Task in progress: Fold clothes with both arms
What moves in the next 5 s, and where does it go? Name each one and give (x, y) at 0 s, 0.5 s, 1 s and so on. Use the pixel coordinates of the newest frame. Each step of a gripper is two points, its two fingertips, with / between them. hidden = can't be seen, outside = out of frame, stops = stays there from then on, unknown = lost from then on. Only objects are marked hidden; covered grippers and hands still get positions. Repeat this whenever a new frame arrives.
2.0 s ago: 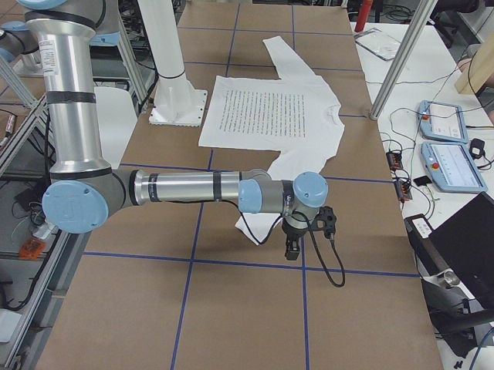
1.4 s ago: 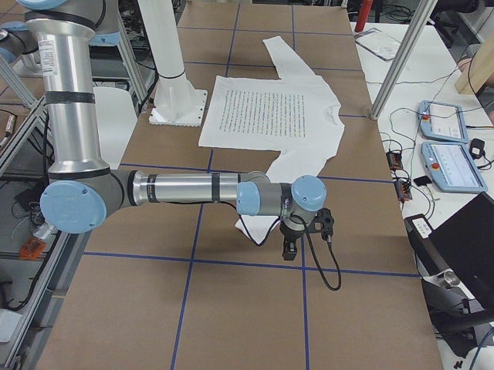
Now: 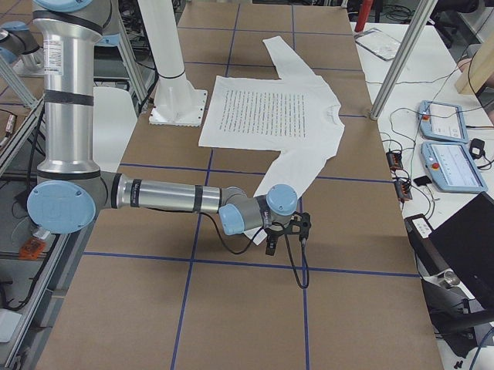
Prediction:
robot's right gripper: (274, 226)/(270, 249) (265, 225)/(260, 246) (262, 227)/(257, 248) (262, 229)/(257, 249) (261, 230)/(256, 250) (259, 234)/(254, 251) (258, 238)/(255, 248) (258, 237)/(257, 240) (262, 219)/(262, 220) (274, 177)/(274, 178) (297, 123)/(297, 124)

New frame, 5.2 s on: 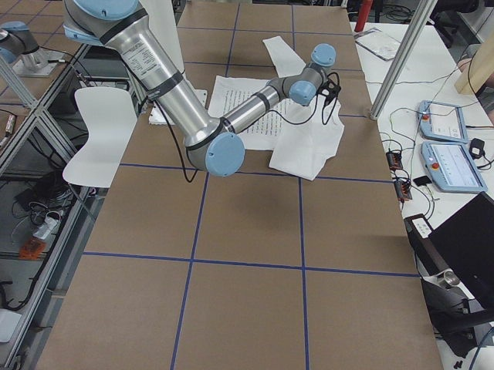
robot's left gripper: outside outside outside outside outside outside outside outside outside (282, 11)/(281, 16) (282, 26)/(281, 30)
robot's right gripper: (306, 105)/(306, 105) (303, 73)/(302, 74) (292, 68)/(291, 68) (289, 69)/(288, 69) (288, 66)/(288, 67) (287, 66)/(286, 66) (287, 67)/(286, 68) (290, 61)/(284, 71) (296, 59)/(287, 72) (302, 81)/(291, 94) (307, 100)/(294, 114)

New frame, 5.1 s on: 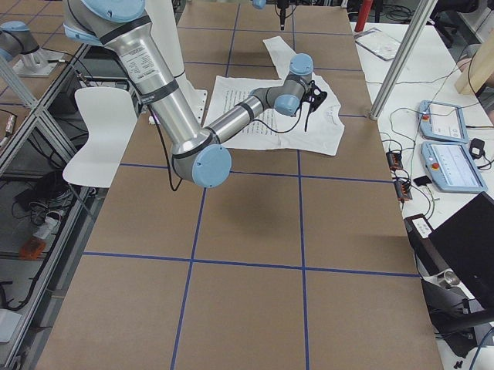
robot's left gripper: (282, 26)/(282, 31) (281, 30)/(281, 34) (279, 34)/(279, 37) (278, 36)/(278, 39) (277, 37)/(277, 40) (278, 38)/(278, 38) (280, 36)/(280, 36) (287, 37)/(287, 37) (290, 51)/(290, 51) (299, 49)/(299, 49) (296, 66)/(296, 66)
robot's right gripper: (307, 101)/(295, 115) (307, 107)/(294, 122) (306, 109)/(294, 124) (306, 111)/(293, 125) (306, 110)/(293, 124) (305, 109)/(293, 124) (305, 111)/(292, 125) (303, 120)/(292, 135) (302, 125)/(291, 141) stops

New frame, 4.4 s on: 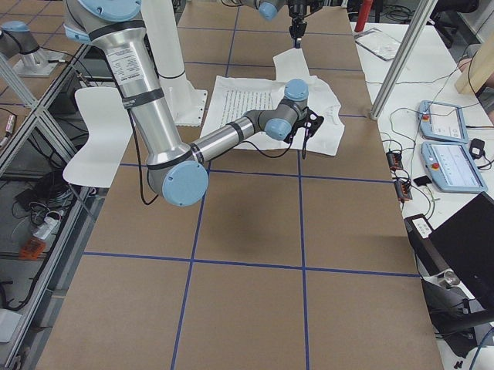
robot's left gripper: (297, 50)/(297, 50) (300, 58)/(300, 58) (286, 83)/(286, 83) (284, 97)/(284, 97) (276, 109)/(276, 109) (272, 116)/(273, 116) (271, 115)/(274, 115) (273, 95)/(275, 94) (278, 68)/(278, 69) (279, 56)/(279, 59) (279, 54)/(279, 56)
robot's right gripper: (302, 126)/(291, 142) (302, 128)/(291, 143) (304, 129)/(292, 145) (304, 133)/(293, 148) (306, 137)/(295, 152) (307, 139)/(296, 155) (307, 139)/(296, 155) (289, 128)/(278, 144) (252, 127)/(240, 141) (223, 124)/(210, 136) (210, 130)/(196, 141)

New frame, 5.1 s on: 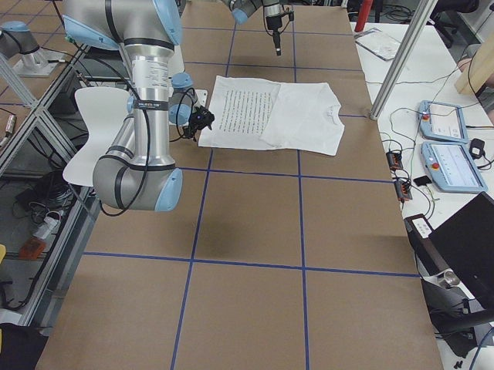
robot's left gripper: (279, 54)/(279, 56) (278, 52)/(278, 55) (278, 52)/(278, 54) (278, 51)/(278, 53) (278, 51)/(278, 52) (277, 50)/(277, 52) (274, 49)/(274, 51) (271, 49)/(272, 51) (254, 57)/(256, 59) (229, 67)/(232, 70) (220, 70)/(223, 74)
robot's right gripper: (210, 131)/(196, 141) (208, 136)/(195, 145) (205, 137)/(194, 145) (204, 141)/(195, 147) (202, 143)/(196, 147) (199, 144)/(196, 147) (197, 145)/(197, 145) (197, 143)/(197, 143) stops

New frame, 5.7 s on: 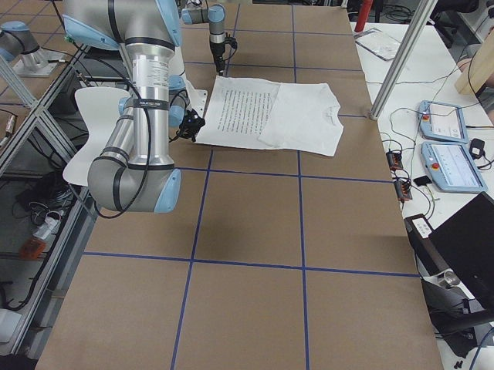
white long-sleeved shirt with printed text: (272, 116) (272, 116) (272, 116) (271, 115) (271, 115) (271, 114) (274, 114) (277, 113) (282, 114) (289, 115) (294, 116)
robot's left gripper: (218, 72)/(221, 76) (217, 75)/(219, 78) (216, 76)/(217, 78) (217, 77)/(217, 77) (215, 74)/(215, 74) (211, 65)/(211, 65) (212, 61)/(212, 61) (225, 57)/(225, 57) (252, 53)/(252, 53) (274, 52)/(274, 52) (290, 54)/(290, 54)
robot's right gripper: (194, 141)/(194, 141) (194, 141)/(194, 141) (194, 141)/(194, 141) (194, 140)/(194, 141) (194, 139)/(194, 140) (194, 137)/(194, 137) (196, 134)/(196, 134) (216, 126)/(216, 126) (235, 121)/(235, 121) (259, 119)/(259, 119) (281, 124)/(281, 124)

